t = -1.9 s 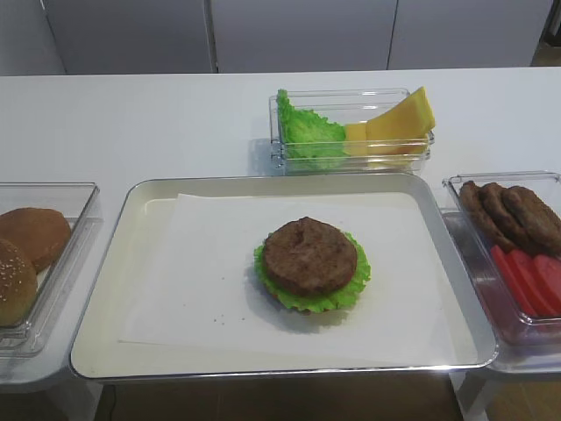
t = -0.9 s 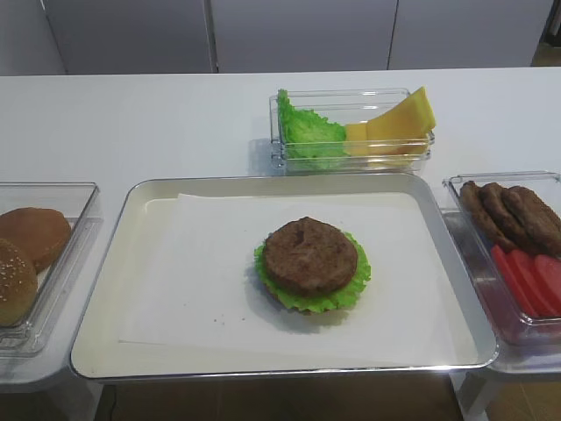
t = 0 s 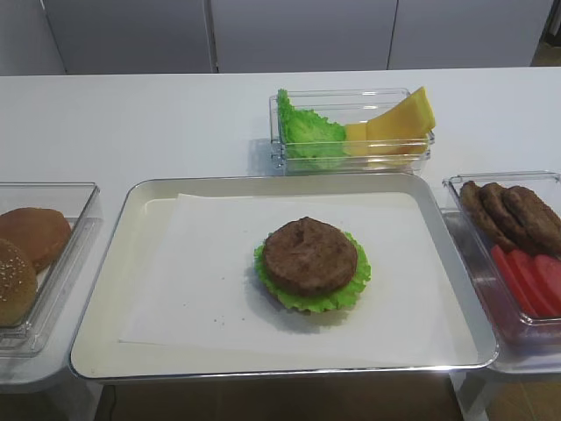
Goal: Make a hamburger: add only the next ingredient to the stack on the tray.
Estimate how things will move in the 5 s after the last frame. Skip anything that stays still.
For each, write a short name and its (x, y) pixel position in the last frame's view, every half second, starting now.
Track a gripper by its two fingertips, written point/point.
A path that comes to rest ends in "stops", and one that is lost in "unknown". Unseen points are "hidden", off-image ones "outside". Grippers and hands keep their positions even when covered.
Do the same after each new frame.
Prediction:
yellow cheese slice: (401, 123) (401, 123) (401, 123) (401, 123) (401, 123) (401, 123) (401, 124) (401, 125) (404, 121) (413, 108) (422, 89)
robot's right gripper: outside outside outside (507, 113)/(549, 121) (432, 73)/(464, 82) (414, 81)/(435, 86) (411, 90)/(428, 95) (418, 92)/(420, 93) (418, 87)/(420, 88) (422, 66)/(424, 67) (427, 42)/(430, 43)

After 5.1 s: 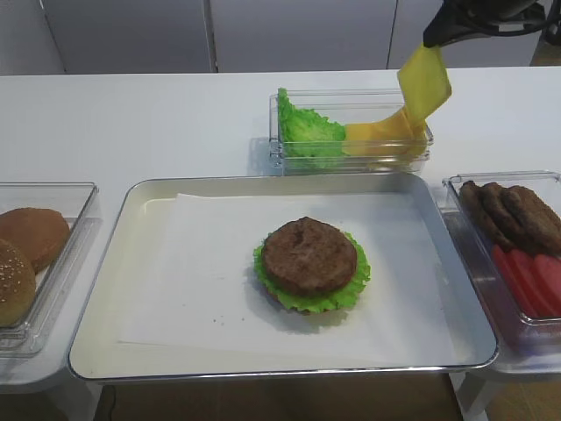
yellow cheese slice: (424, 84) (431, 75) (445, 75) (431, 104) (377, 145) (325, 187) (296, 222) (295, 240) (307, 246) (312, 249) (317, 251)
robot's right gripper: (428, 38)/(431, 39) (434, 20)/(437, 21) (452, 16)/(455, 17) (462, 45)/(465, 46) (381, 94)/(385, 95) (313, 129)/(316, 129) (274, 168)/(277, 168) (279, 188)/(282, 187) (308, 186)/(310, 185) (320, 208)/(322, 206) (327, 206)/(330, 203)

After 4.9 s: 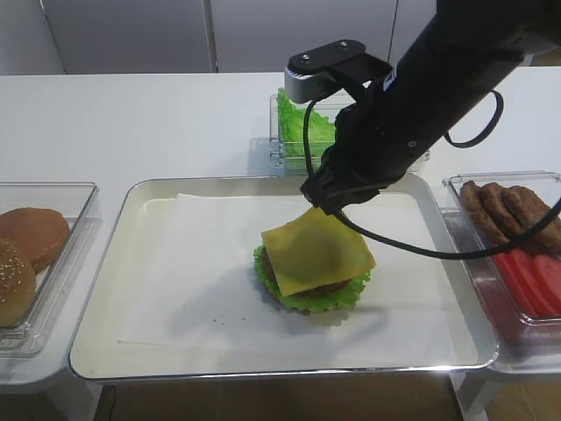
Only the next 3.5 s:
robot's right gripper: (324, 206)/(327, 204) (345, 196)/(394, 167) (516, 158)/outside outside outside stops

